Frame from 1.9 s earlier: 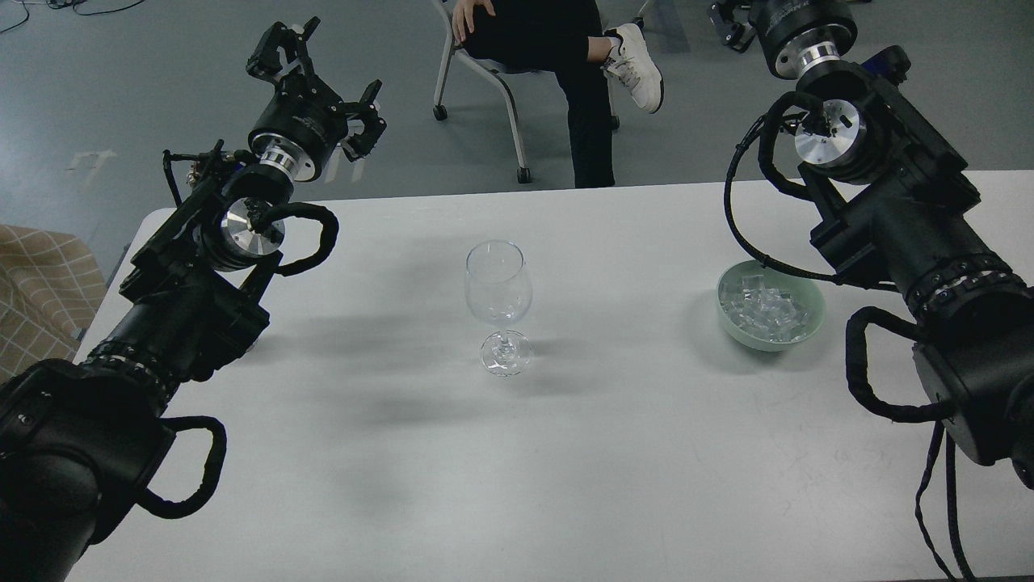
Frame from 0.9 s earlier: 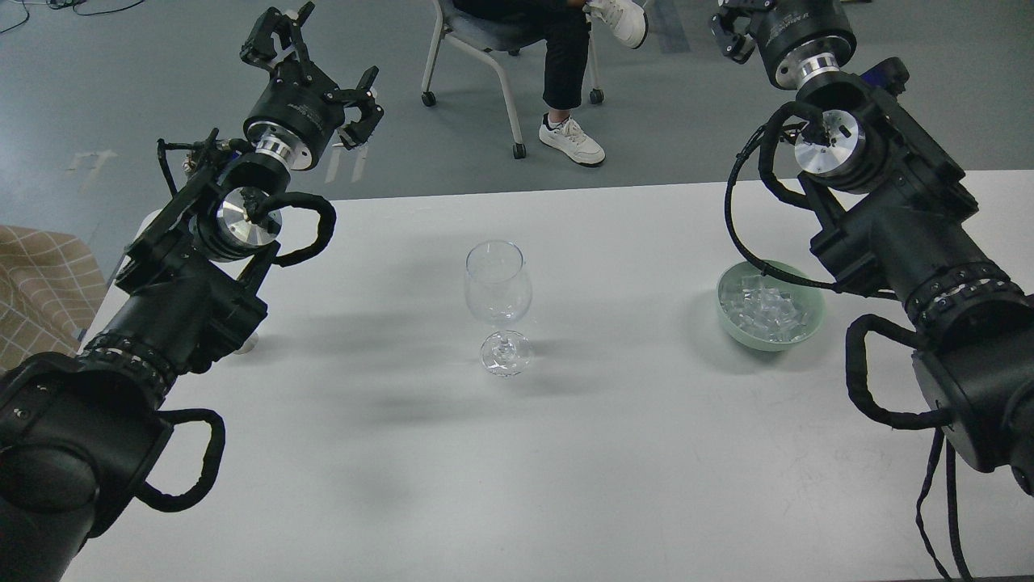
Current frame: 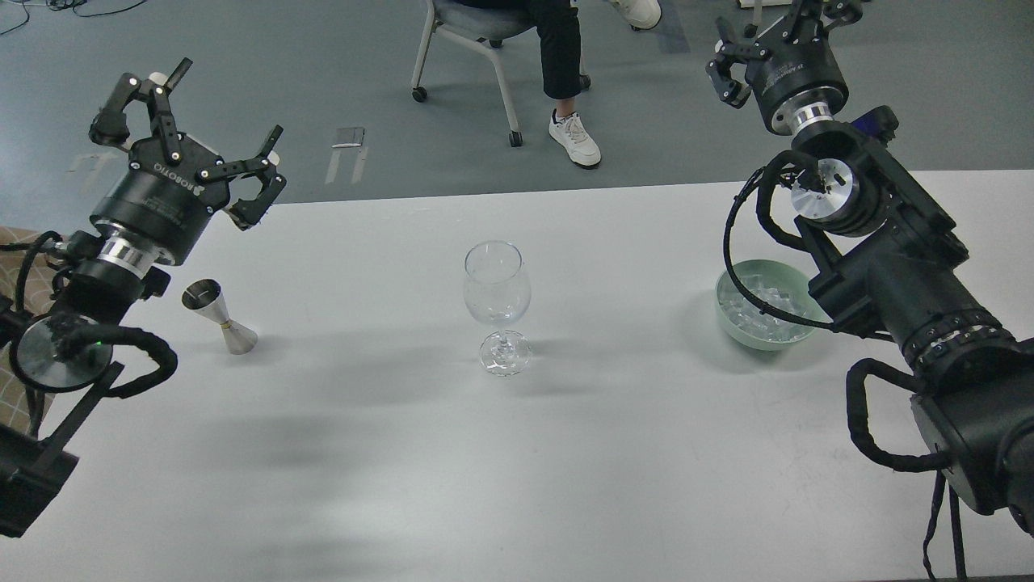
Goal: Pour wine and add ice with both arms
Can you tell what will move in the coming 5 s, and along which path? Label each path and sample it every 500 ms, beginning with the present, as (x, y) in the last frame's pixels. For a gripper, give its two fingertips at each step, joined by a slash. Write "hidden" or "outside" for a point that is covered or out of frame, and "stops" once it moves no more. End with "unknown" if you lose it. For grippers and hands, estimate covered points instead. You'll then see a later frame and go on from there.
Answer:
steel jigger: (220, 315) (220, 315) (220, 315) (220, 315) (220, 315) (220, 315) (220, 315) (220, 315) (220, 315) (211, 310) (202, 304)
robot's left gripper: (184, 69)/(269, 129) (128, 225)/(216, 265) (115, 324)/(190, 343) (140, 324)/(196, 337) (164, 337)/(211, 344) (188, 335)/(231, 339) (193, 321)/(234, 324) (196, 305)/(236, 308) (195, 295)/(233, 297) (196, 291)/(225, 293) (197, 287)/(217, 288)
robot's right gripper: outside/(723, 20) outside/(740, 25) outside/(754, 28) outside/(765, 47) outside/(767, 52) outside/(777, 54) outside/(783, 55) (855, 3)/(787, 61) outside/(792, 58) (874, 2)/(805, 61) (875, 8)/(806, 66)

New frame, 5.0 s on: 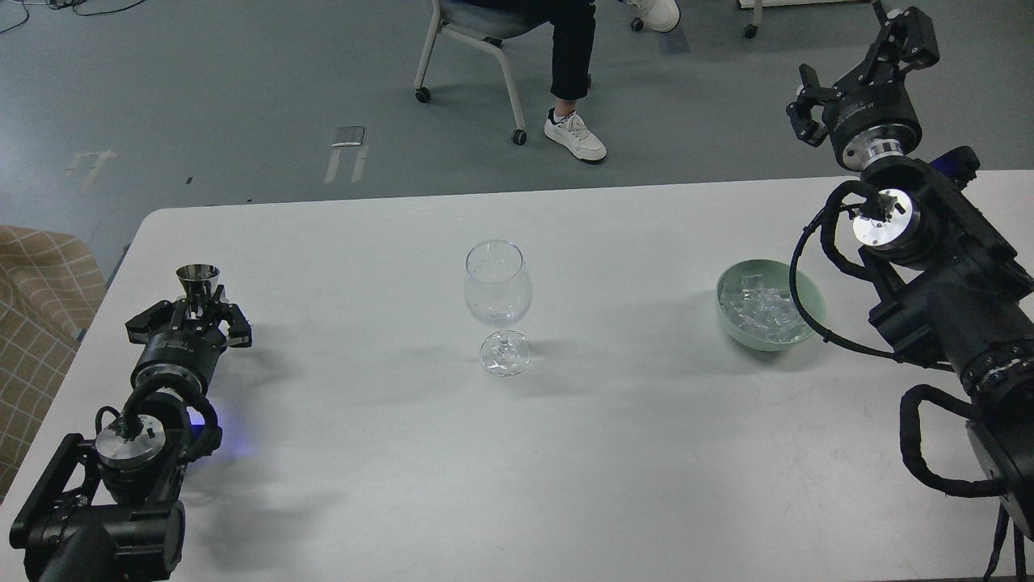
steel jigger: (202, 304) (194, 273) (201, 231) (240, 199) (309, 193) (365, 193) (392, 196) (408, 196) (420, 200) stops
robot's left gripper: (197, 288)/(218, 289) (185, 259)/(204, 260) (206, 217)/(221, 218) (242, 177)/(256, 179) (319, 168)/(333, 172) (387, 183)/(400, 188) (411, 180)/(424, 187) (412, 179)/(425, 186) (423, 186)/(435, 195) (437, 181)/(448, 190) (431, 182)/(442, 192)
robot's right gripper: (875, 8)/(806, 66) (888, 13)/(818, 70) (886, 17)/(818, 74) (887, 18)/(818, 75) (888, 23)/(820, 79) (888, 26)/(819, 82) (896, 28)/(827, 84) stops

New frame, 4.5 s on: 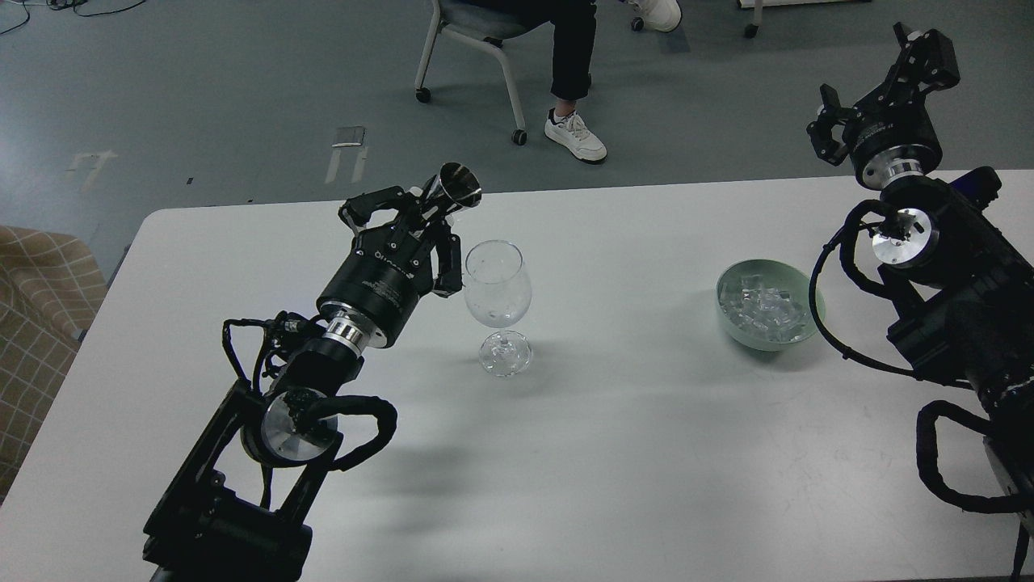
steel jigger: (431, 204) (426, 205) (423, 207) (422, 212) (423, 217) (426, 222) (422, 227) (427, 232) (426, 232) (429, 225) (430, 216)
robot's left gripper: (436, 181)/(447, 190) (431, 182)/(442, 192) (421, 184)/(432, 194) (427, 186)/(437, 197) (428, 191)/(438, 203) (433, 195)/(442, 207) (427, 201)/(434, 212) (439, 204)/(446, 216) (433, 204)/(439, 215) (443, 191)/(448, 203) (438, 182)/(442, 194)

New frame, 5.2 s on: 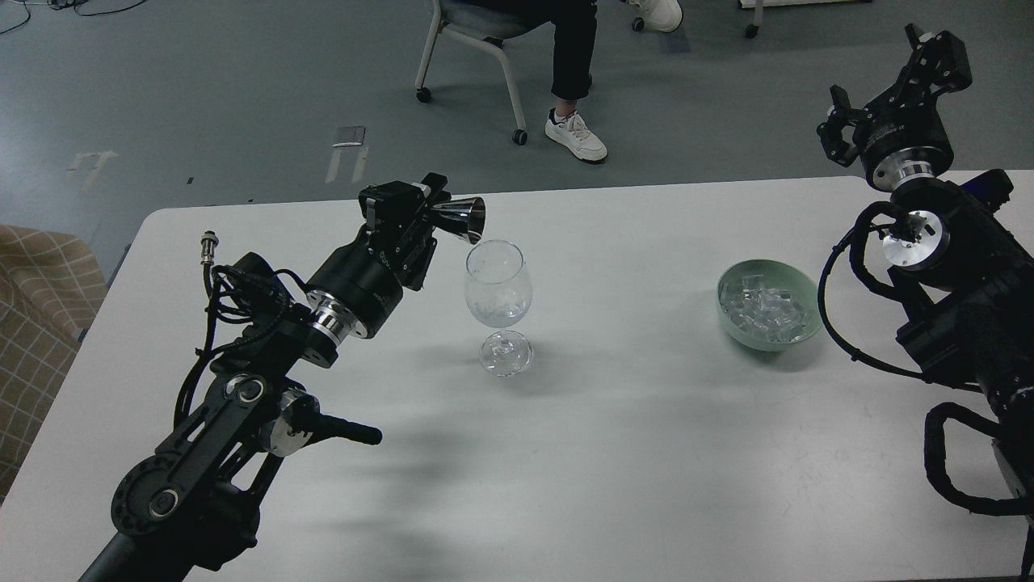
steel jigger: (428, 212) (436, 228) (435, 214) (434, 200) (407, 180) (290, 155) (230, 230) (247, 251) (265, 271) (274, 282) (276, 286)
robot's left gripper: (443, 177)/(446, 189) (456, 195)/(456, 206) (456, 169)/(456, 180) (455, 160)/(454, 171) (413, 128)/(417, 140) (266, 123)/(282, 131) (218, 222)/(234, 226) (257, 235)/(272, 236) (248, 247)/(282, 250) (246, 246)/(291, 250) (228, 223)/(292, 230)
robot's right gripper: (911, 32)/(841, 87) (918, 32)/(848, 88) (923, 30)/(851, 86) (923, 30)/(851, 86) (935, 27)/(862, 84) (937, 52)/(867, 106) (935, 63)/(866, 117) stops

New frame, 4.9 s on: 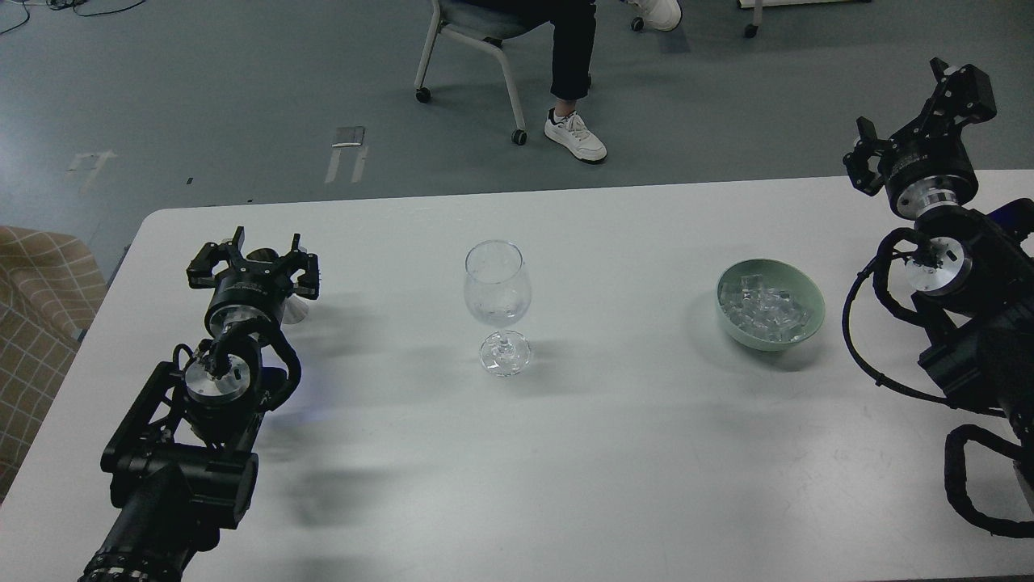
robot's left gripper: (238, 232)/(296, 239) (182, 129)/(265, 143) (144, 67)/(236, 103) (114, 43)/(207, 91) (135, 80)/(221, 127) (126, 81)/(214, 127) (126, 94)/(214, 137) (115, 94)/(206, 135) (126, 99)/(216, 138) (114, 96)/(206, 135) (111, 96)/(204, 134)
robot's right gripper: (933, 66)/(864, 119) (923, 36)/(852, 93) outside/(844, 68) outside/(862, 54) (775, 132)/(828, 123) (767, 253)/(817, 216) (768, 296)/(808, 270) (765, 295)/(800, 274) (756, 299)/(792, 280) (747, 308)/(782, 291) (748, 308)/(777, 294)

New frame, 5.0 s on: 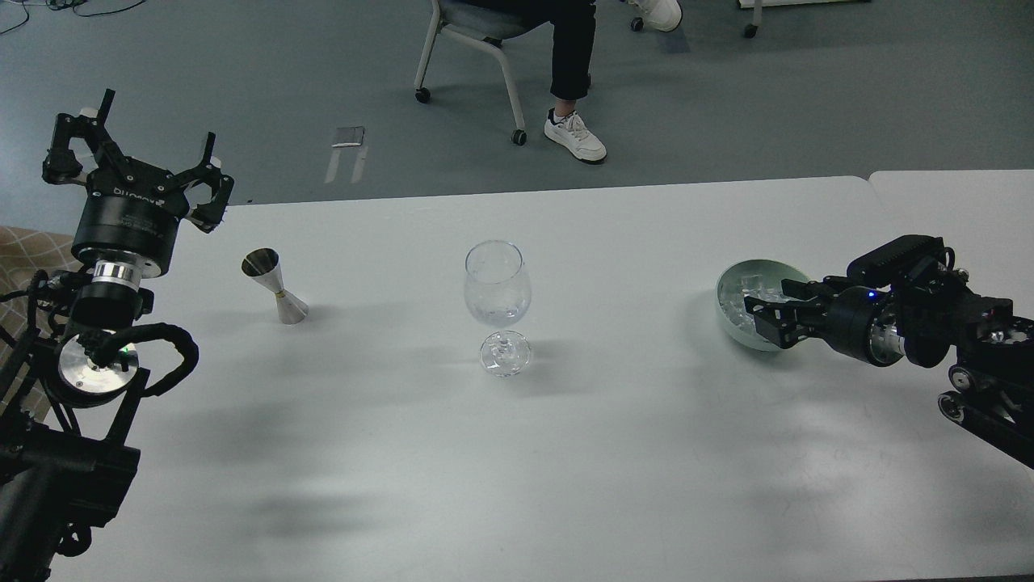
clear ice cube: (759, 293) (759, 293) (764, 282) (768, 271) (755, 203) (599, 169) (520, 225) (498, 236) (490, 238) (499, 302) (499, 304)
robot's left gripper: (111, 96)/(204, 134) (113, 97)/(206, 135) (114, 106)/(206, 142) (114, 114)/(204, 150) (111, 109)/(202, 145) (110, 107)/(201, 143) (100, 109)/(192, 145) stops
robot's right gripper: (747, 308)/(776, 294) (751, 299)/(779, 286) (761, 304)/(771, 299) (760, 306)/(766, 303) (748, 219)/(755, 216) (597, 180)/(603, 176) (513, 243)/(519, 238) (492, 250)/(499, 245) (481, 253)/(493, 245) (481, 252)/(501, 238) (466, 120)/(525, 102)

